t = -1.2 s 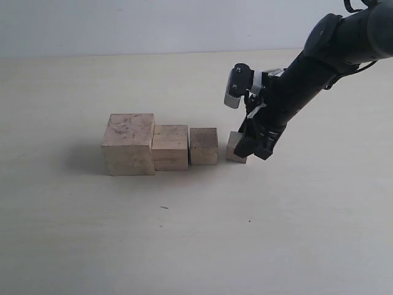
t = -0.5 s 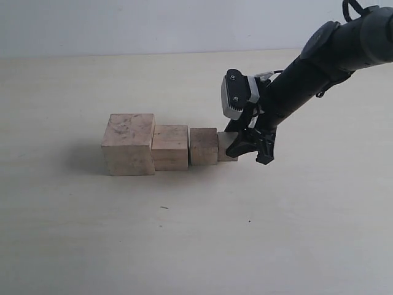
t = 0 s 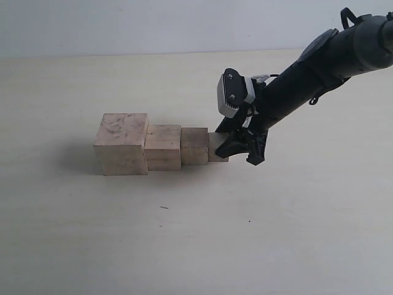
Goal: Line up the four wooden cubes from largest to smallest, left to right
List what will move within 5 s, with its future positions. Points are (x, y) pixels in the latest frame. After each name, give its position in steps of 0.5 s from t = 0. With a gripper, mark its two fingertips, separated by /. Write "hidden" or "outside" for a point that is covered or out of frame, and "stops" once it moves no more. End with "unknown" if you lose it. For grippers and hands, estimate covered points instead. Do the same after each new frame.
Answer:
robot's right gripper: (219, 159)/(218, 139) (218, 158)/(218, 139) (217, 165)/(218, 142) (223, 133)/(229, 109) (236, 119)/(246, 96) (236, 131)/(248, 110) (229, 139)/(240, 118) (236, 112)/(251, 94) (260, 54)/(260, 54) (308, 53)/(308, 53) outside

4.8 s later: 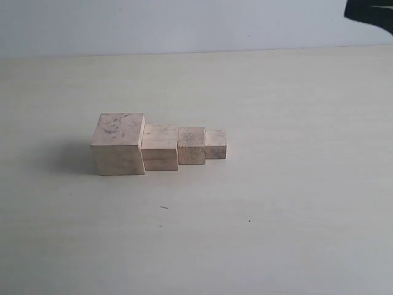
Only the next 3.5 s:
robot's right gripper: (349, 4)/(349, 4) outside outside outside outside stops

